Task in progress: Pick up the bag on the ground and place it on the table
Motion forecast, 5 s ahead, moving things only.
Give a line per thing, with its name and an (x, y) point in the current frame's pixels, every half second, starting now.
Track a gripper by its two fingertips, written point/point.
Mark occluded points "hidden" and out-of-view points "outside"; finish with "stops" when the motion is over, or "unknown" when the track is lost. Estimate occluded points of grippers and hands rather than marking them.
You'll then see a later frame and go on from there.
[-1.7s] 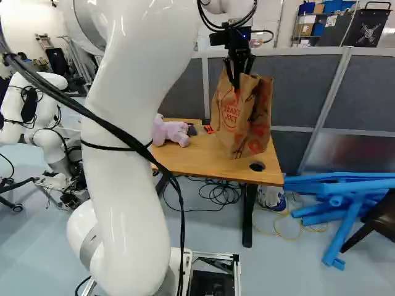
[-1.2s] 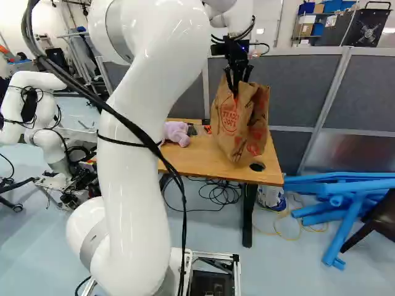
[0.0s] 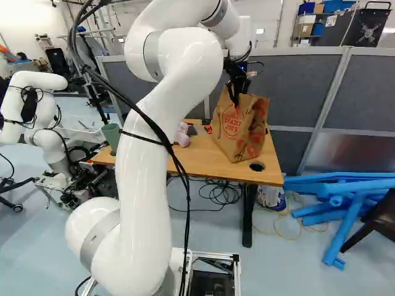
black gripper with orange fingertips: (236, 113)/(239, 112) (234, 112)/(242, 109) (232, 112)/(246, 107) (228, 111)/(249, 105) (224, 109)/(252, 103) (223, 105)/(253, 99) (223, 100)/(252, 95) (225, 92)/(252, 87) (225, 85)/(254, 78) (225, 80)/(254, 72) (225, 79)/(254, 70)

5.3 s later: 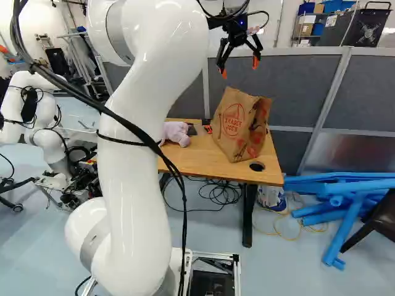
black gripper with orange fingertips: (225, 79)/(254, 70) (224, 79)/(254, 70) (223, 82)/(251, 72) (219, 86)/(247, 76) (214, 91)/(242, 81) (206, 98)/(234, 89) (197, 108)/(225, 100) (189, 119)/(217, 111) (181, 127)/(211, 122) (175, 134)/(207, 130) (170, 139)/(204, 136)

